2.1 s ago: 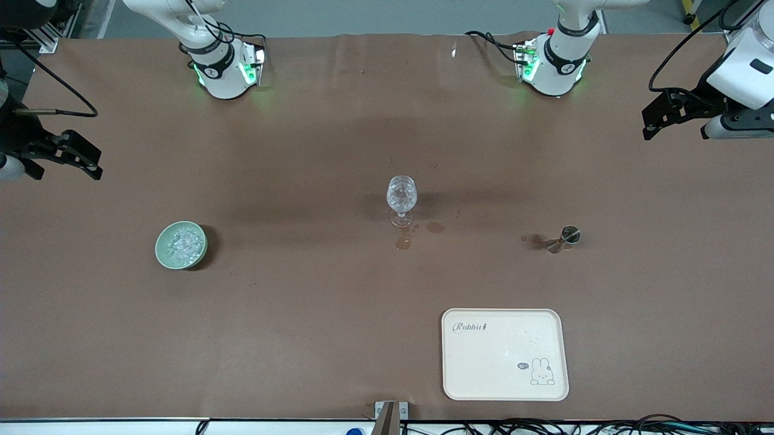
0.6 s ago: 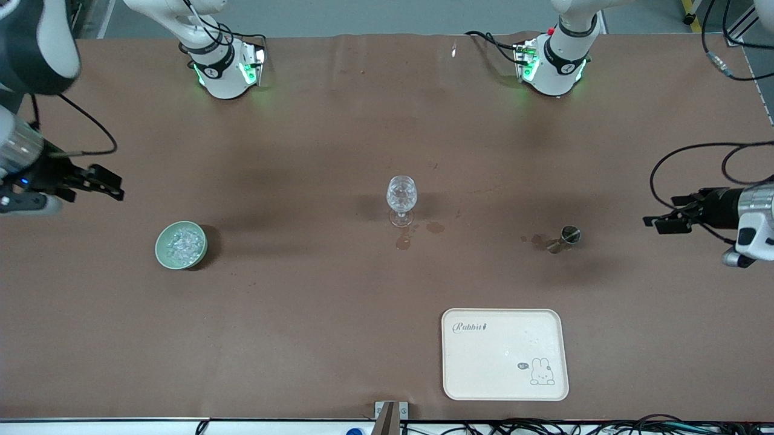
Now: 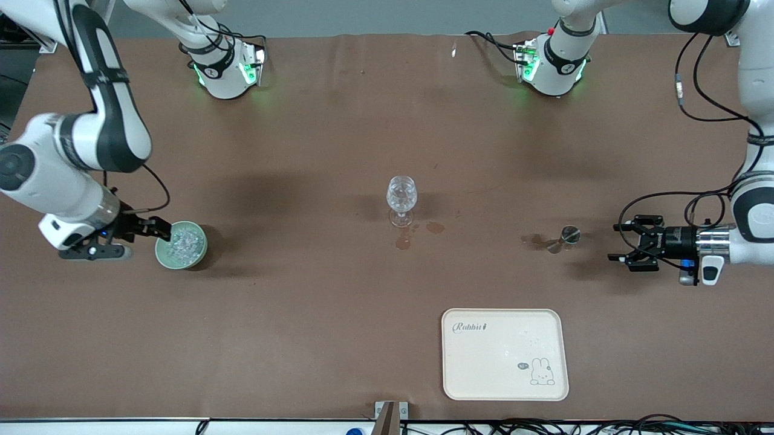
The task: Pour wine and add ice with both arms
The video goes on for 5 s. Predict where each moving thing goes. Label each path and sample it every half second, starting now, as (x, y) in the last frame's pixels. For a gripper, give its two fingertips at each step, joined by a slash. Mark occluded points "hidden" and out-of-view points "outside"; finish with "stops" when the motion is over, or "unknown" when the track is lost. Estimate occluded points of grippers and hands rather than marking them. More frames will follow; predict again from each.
metal jigger: (562, 239) (562, 239) (562, 239) (562, 239) (562, 239) (549, 239) (527, 239) (506, 238) (472, 223) (439, 206) (428, 199)
clear ice cube: (186, 247) (186, 247) (186, 247) (186, 247) (186, 247) (181, 247) (174, 247) (166, 248) (110, 212) (52, 174) (51, 171)
robot's left gripper: (609, 256)/(614, 229) (584, 262)/(585, 234) (570, 259)/(571, 232) (561, 254)/(563, 231) (559, 250)/(560, 233) (557, 246)/(558, 237) (539, 245)/(540, 238) (503, 244)/(505, 237) (464, 236)/(467, 229) (442, 212)/(445, 205) (432, 205)/(434, 197)
robot's right gripper: (133, 239)/(167, 238) (159, 251)/(187, 250) (169, 245)/(193, 243) (173, 242)/(193, 240) (171, 246)/(191, 244) (172, 246)/(192, 244) (177, 245)/(189, 244) (170, 248)/(180, 247) (105, 220)/(117, 219) (46, 165)/(61, 164) (45, 165)/(61, 164)

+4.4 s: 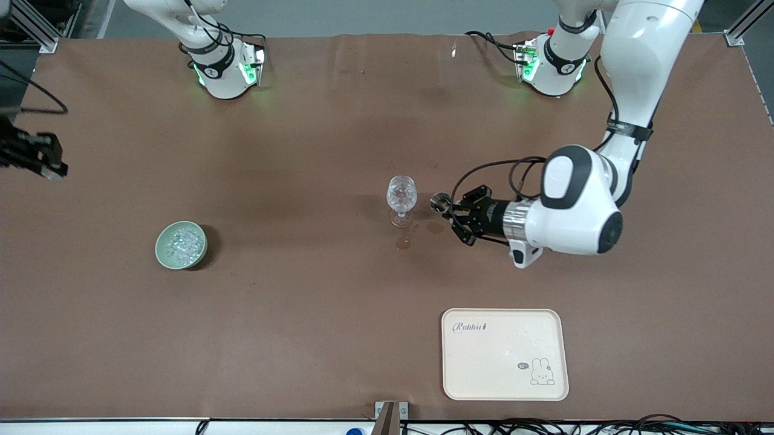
metal jigger: (440, 207) (430, 200) (420, 194) (413, 190) (413, 189) (413, 189) (411, 186) (417, 189) (465, 216) (534, 260) (569, 306)
clear ice cube: (52, 174) (52, 172) (51, 169) (51, 168) (51, 168) (51, 168) (51, 168) (66, 168) (146, 175) (220, 182) hidden
robot's left gripper: (445, 215)/(448, 207) (433, 206)/(436, 198) (427, 199)/(429, 191) (426, 198)/(427, 190) (427, 198)/(429, 190) (429, 198)/(430, 190) (428, 197)/(430, 189) (427, 193)/(429, 185) (468, 228)/(469, 219) (533, 267)/(533, 258) (571, 313)/(568, 304)
robot's right gripper: (52, 175)/(67, 174) (44, 161)/(60, 161) (51, 169)/(66, 169) (52, 168)/(67, 168) (52, 168)/(67, 168) (52, 168)/(67, 168) (52, 168)/(67, 168) (57, 168)/(72, 168) (131, 174)/(145, 173) (271, 182)/(284, 182) (343, 174)/(355, 173)

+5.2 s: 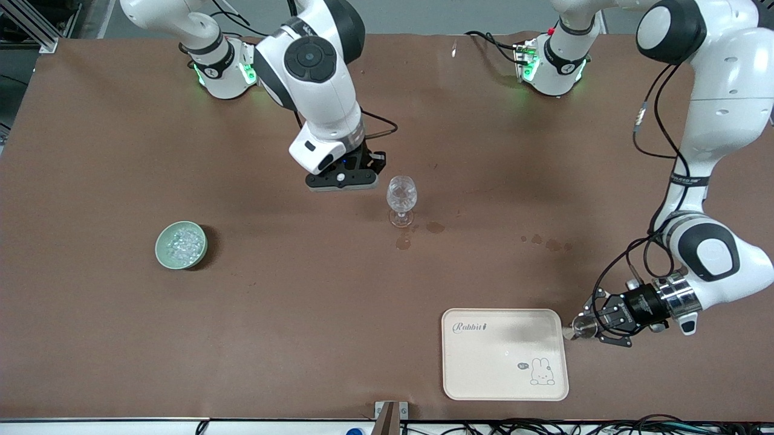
metal jigger: (578, 329) (560, 336) (543, 343) (538, 343) stops
robot's left gripper: (576, 335)/(571, 327) (559, 352)/(554, 344) (541, 350)/(536, 343) (533, 348)/(529, 340) (533, 350)/(526, 338) (550, 361)/(532, 327) (577, 349)/(571, 313) (612, 316)/(627, 285) (651, 257)/(693, 241) (675, 201)/(726, 191) (656, 146)/(706, 140)
robot's right gripper: (355, 183)/(366, 183) (388, 198)/(399, 197) (402, 187)/(413, 186) (398, 183)/(410, 182) (380, 187)/(417, 184) (312, 200)/(354, 205) (192, 215)/(235, 225) (81, 184)/(127, 191) (21, 142)/(75, 147) (21, 149)/(73, 153) (26, 166)/(77, 168)

